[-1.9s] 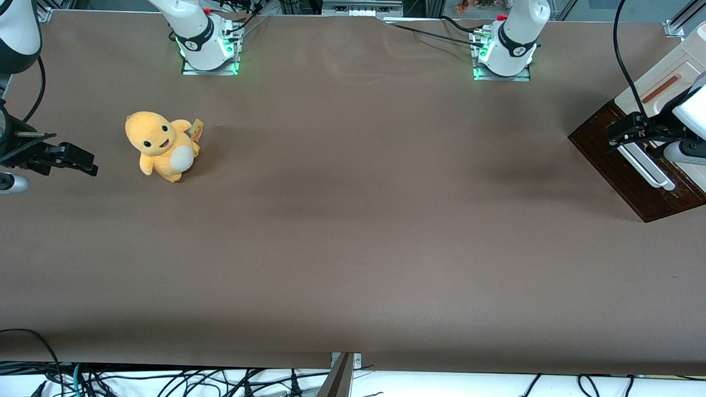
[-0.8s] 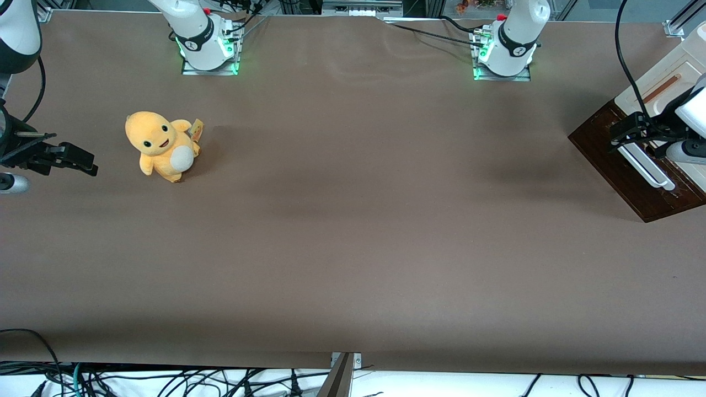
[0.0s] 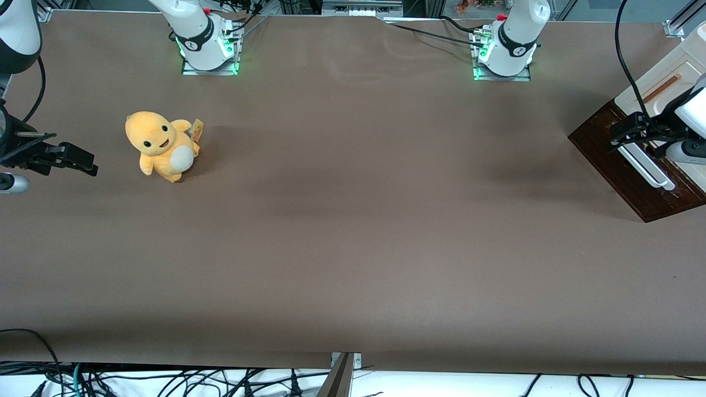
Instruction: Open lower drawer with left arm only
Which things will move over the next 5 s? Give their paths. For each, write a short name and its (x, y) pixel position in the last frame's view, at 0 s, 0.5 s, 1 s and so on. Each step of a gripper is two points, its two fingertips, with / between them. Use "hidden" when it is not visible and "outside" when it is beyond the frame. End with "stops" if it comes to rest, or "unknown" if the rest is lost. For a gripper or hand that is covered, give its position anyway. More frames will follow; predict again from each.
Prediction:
gripper: (608, 149)/(653, 154) (608, 149)/(653, 154) (608, 149)/(653, 154) (606, 150)/(651, 155) (609, 158)/(655, 161) (592, 177)/(634, 170) (582, 175)/(620, 158) (579, 165)/(616, 146) (580, 161)/(618, 143) (588, 169)/(625, 155) (594, 175)/(628, 165)

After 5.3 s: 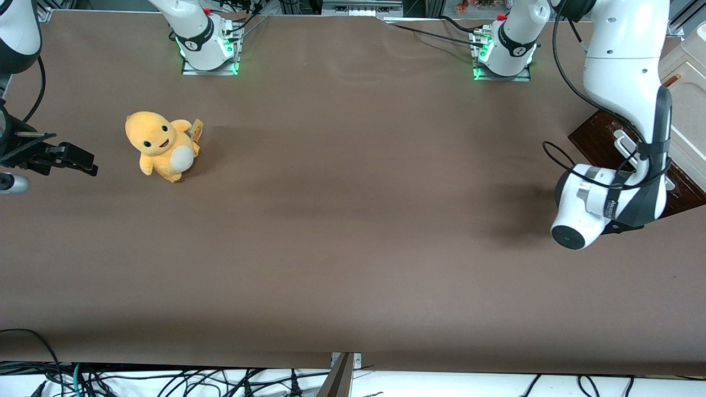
dark wooden lower drawer with white handle: (667, 153) (667, 153) (667, 153) (667, 153) (667, 153) (666, 155) (662, 157) (657, 160) (654, 162) (651, 164) (648, 166)
gripper: (608, 177)/(642, 167) (619, 173)/(653, 162) (620, 173)/(649, 164) (628, 169)/(648, 164) (641, 166)/(649, 164) (640, 167)/(648, 165) (635, 171)/(643, 168) (632, 174)/(639, 172) (628, 176)/(635, 174) (625, 179)/(633, 177) (622, 181)/(629, 179)

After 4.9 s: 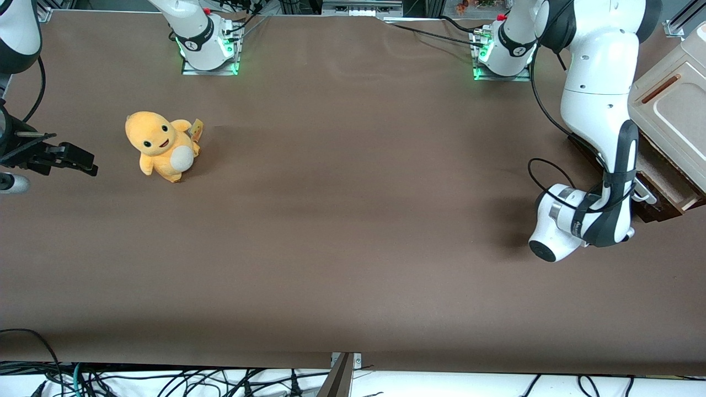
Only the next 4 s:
gripper: (623, 180)/(630, 178) (620, 183)/(627, 181) (617, 185)/(624, 183) (616, 186)/(623, 184) (600, 197)/(620, 191) (573, 210)/(606, 196) (584, 217)/(618, 201) (609, 218)/(645, 208) (602, 171)/(642, 166)

